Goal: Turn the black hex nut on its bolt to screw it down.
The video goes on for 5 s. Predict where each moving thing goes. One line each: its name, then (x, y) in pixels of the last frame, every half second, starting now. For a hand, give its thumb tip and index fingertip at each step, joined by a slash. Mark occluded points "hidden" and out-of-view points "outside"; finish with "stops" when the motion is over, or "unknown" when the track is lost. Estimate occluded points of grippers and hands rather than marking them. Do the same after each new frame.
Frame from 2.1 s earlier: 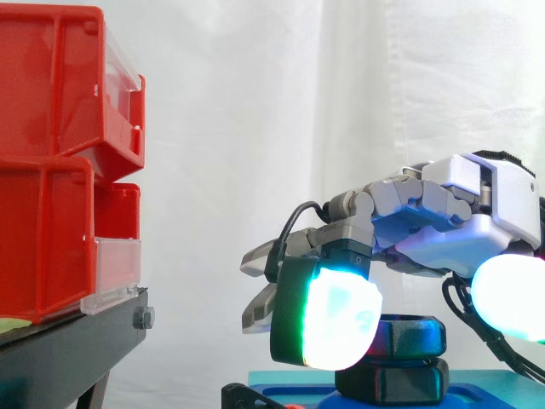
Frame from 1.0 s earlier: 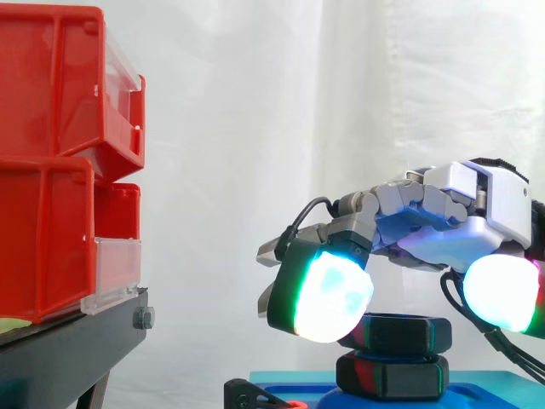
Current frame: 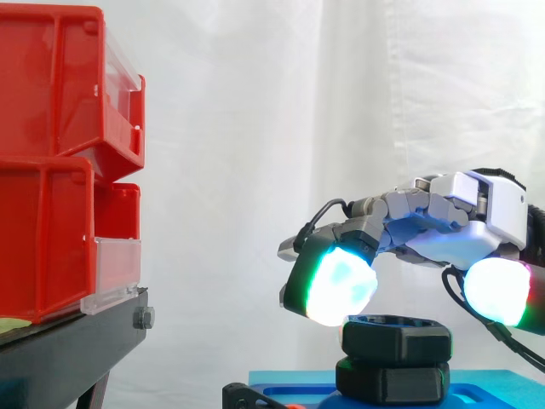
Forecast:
robot hand with glowing fingertips: (477, 291)/(336, 315) (489, 240)/(349, 259) (502, 224)/(344, 254) (496, 266)/(326, 292) (480, 323)/(312, 343) (474, 342)/(311, 362) (478, 346)/(314, 364) (491, 354)/(318, 356) (490, 362)/(317, 347) (474, 360)/(319, 343) (462, 361)/(320, 339)

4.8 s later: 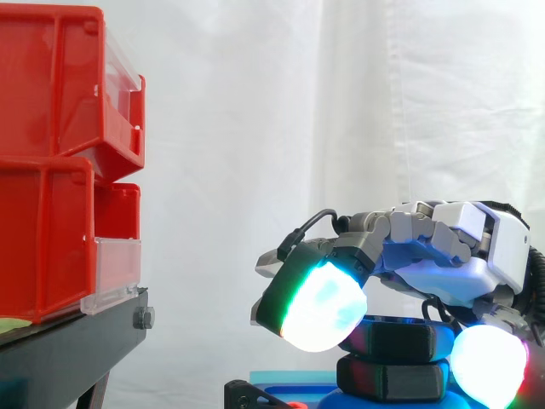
robot hand with glowing fingertips: (464, 360)/(320, 340) (460, 363)/(320, 337) (478, 330)/(319, 298) (495, 298)/(317, 259) (524, 238)/(352, 191) (543, 230)/(430, 181) (543, 261)/(484, 227) (543, 257)/(476, 240) (543, 242)/(455, 227) (543, 239)/(455, 220) (543, 239)/(455, 220)

